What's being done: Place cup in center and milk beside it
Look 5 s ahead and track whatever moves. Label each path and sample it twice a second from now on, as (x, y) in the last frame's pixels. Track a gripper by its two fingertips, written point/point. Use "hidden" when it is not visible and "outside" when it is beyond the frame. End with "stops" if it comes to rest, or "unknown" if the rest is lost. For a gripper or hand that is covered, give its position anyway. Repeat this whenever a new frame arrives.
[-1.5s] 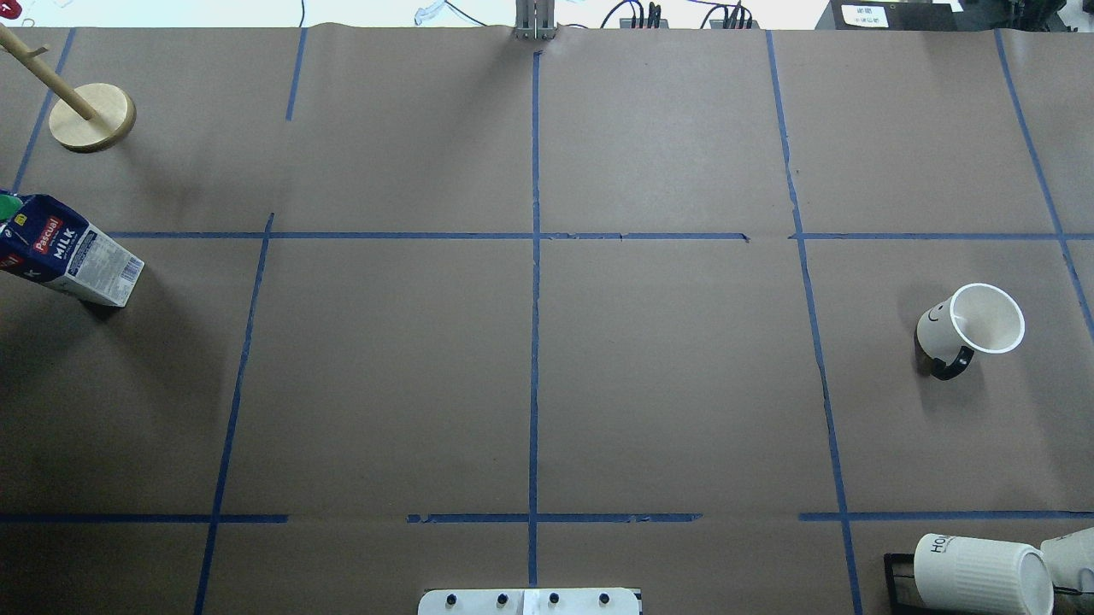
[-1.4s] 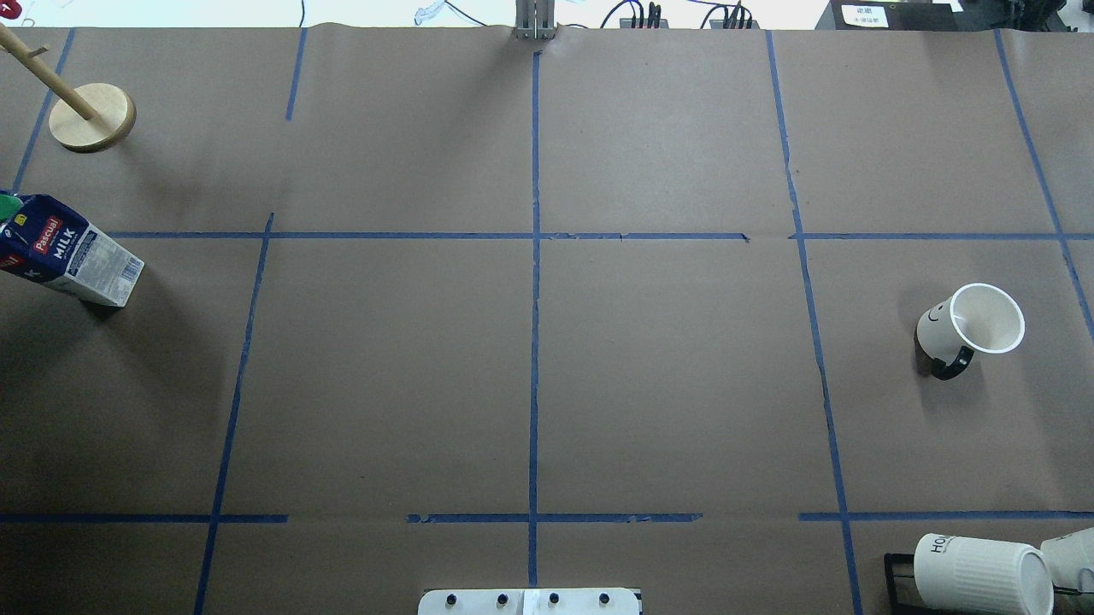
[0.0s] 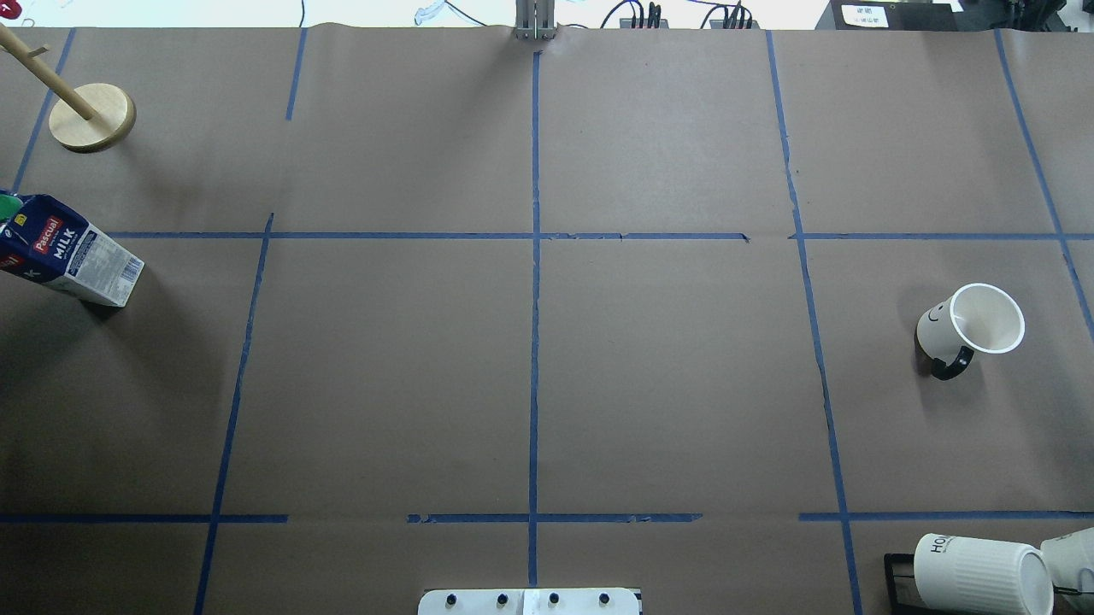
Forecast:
white mug with black handle: (969, 326) (969, 326) (969, 326) (969, 326) (969, 326) (966, 318) (953, 278) (816, 263) (670, 262) (592, 271) (560, 277)
robot's right gripper: outside (1065, 276)/outside (1012, 313)/(1076, 317) (985, 316)/(1048, 319) (977, 323)/(1025, 325) (994, 318)/(998, 319) (998, 279)/(1002, 280) (841, 274)/(846, 275) (677, 274)/(681, 276) (622, 286)/(626, 287) (592, 288)/(596, 289)

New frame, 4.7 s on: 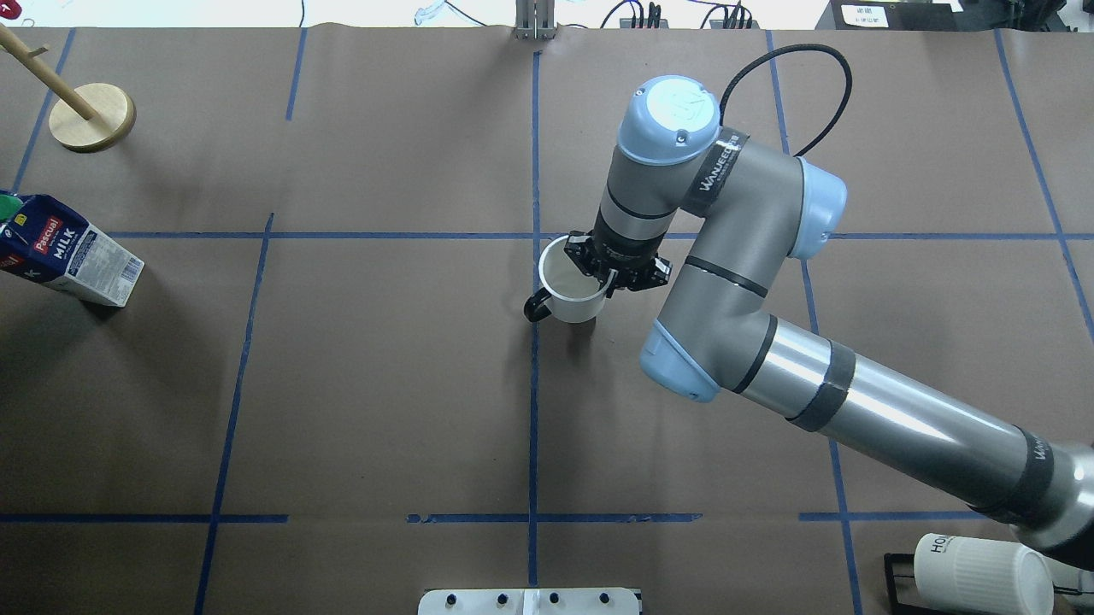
robot's left gripper: outside outside outside outside outside outside outside/(16, 194) outside/(20, 195) outside/(25, 192) outside/(46, 200) outside/(53, 207)
robot's right gripper: (605, 289)/(609, 291) (588, 287)/(592, 289) (574, 281)/(603, 290) (593, 236)/(657, 259) (666, 191)/(733, 215) (736, 167)/(808, 187) (788, 145)/(863, 163) (832, 130)/(910, 145) (871, 113)/(954, 128) (900, 103)/(984, 116) (911, 100)/(996, 113)

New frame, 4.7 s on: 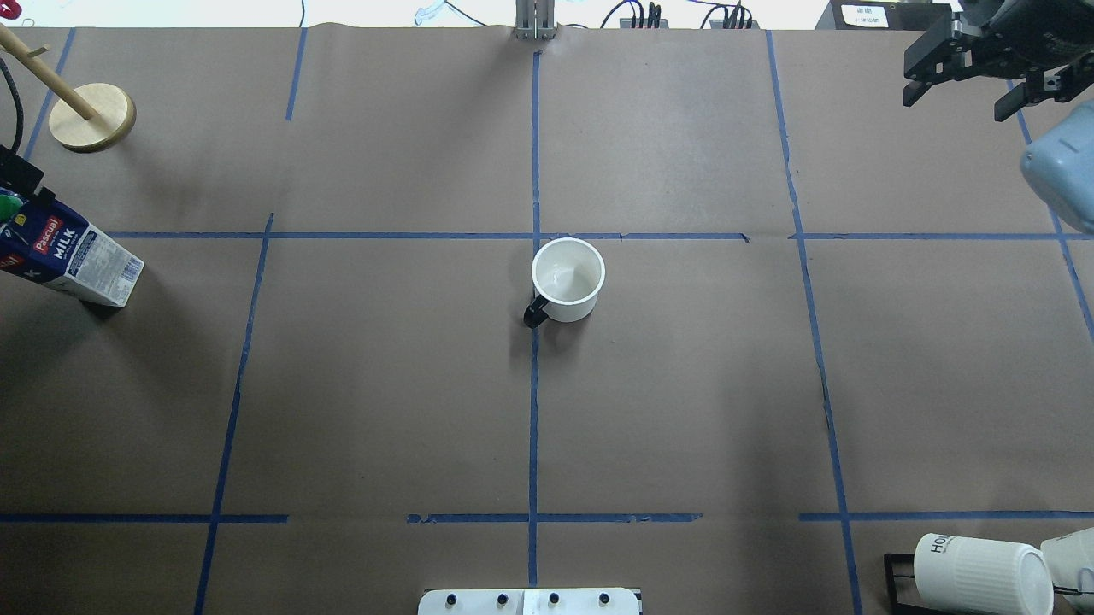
blue and white milk carton: (65, 251) (65, 251) (65, 251) (65, 250) (82, 217) (225, 216) (367, 229) (445, 250) (474, 261) (493, 264) (496, 267)
robot's left gripper: outside/(52, 205) outside/(55, 208) (9, 210)/(62, 219) (22, 214)/(50, 219) (33, 180)/(65, 183) (187, 169)/(221, 167) (364, 198)/(395, 192) (423, 218)/(453, 214) (458, 228)/(488, 225) (475, 235)/(505, 232) (472, 236)/(509, 233)
robot's right gripper: (907, 101)/(992, 113) (912, 101)/(997, 113) (913, 101)/(998, 114) (913, 102)/(999, 114) (962, 135)/(1048, 136) outside outside stops

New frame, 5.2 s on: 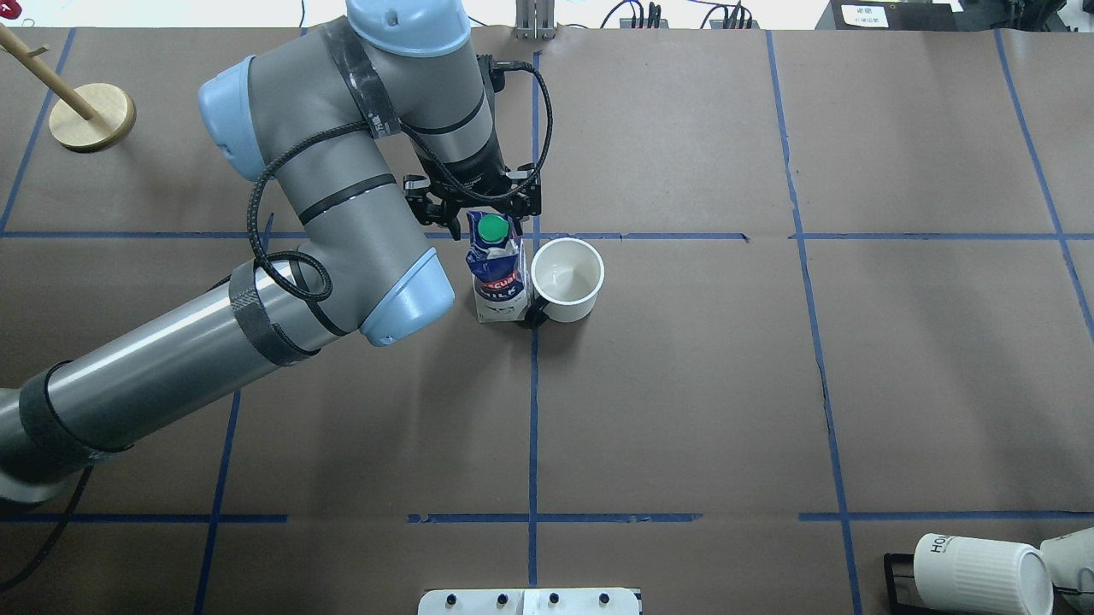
robot's left gripper: (462, 235)/(518, 230) (454, 230)/(526, 224) (402, 196)/(481, 195) (213, 173)/(294, 184) outside/(55, 206) outside outside outside outside outside outside

